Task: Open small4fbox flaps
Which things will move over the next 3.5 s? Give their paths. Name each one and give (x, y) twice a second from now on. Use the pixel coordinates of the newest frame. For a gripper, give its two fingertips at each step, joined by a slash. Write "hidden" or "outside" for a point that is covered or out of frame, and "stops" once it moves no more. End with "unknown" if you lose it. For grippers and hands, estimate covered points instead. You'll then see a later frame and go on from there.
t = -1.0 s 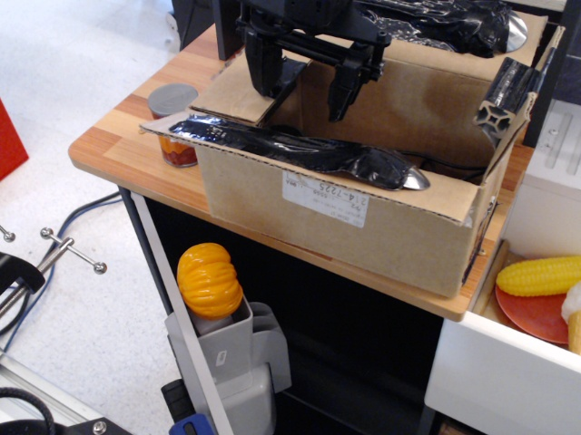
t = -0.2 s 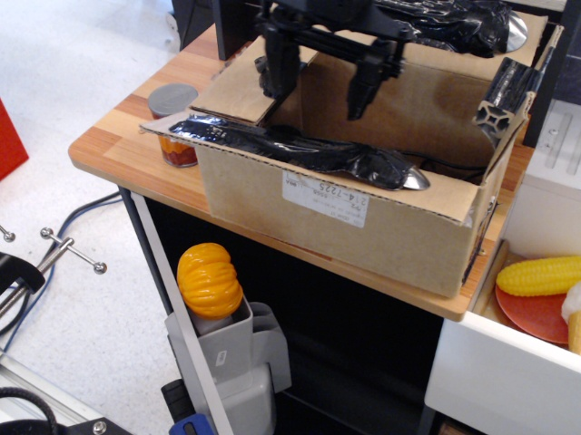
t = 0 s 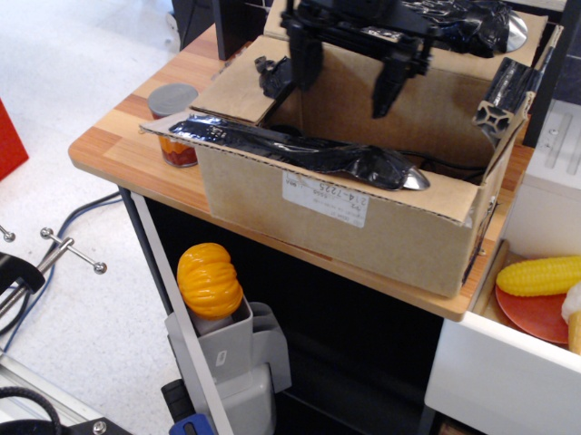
cardboard box with flaps: (352, 152) (352, 152) (352, 152) (352, 152) (350, 151) (345, 149) stops
black robot gripper: (306, 90)/(378, 117) (332, 130)/(404, 155) (294, 150)/(365, 175) (281, 141)/(348, 170) (268, 123)/(330, 158) (251, 100)/(306, 139) (210, 92)/(251, 126) (207, 92)/(235, 116)

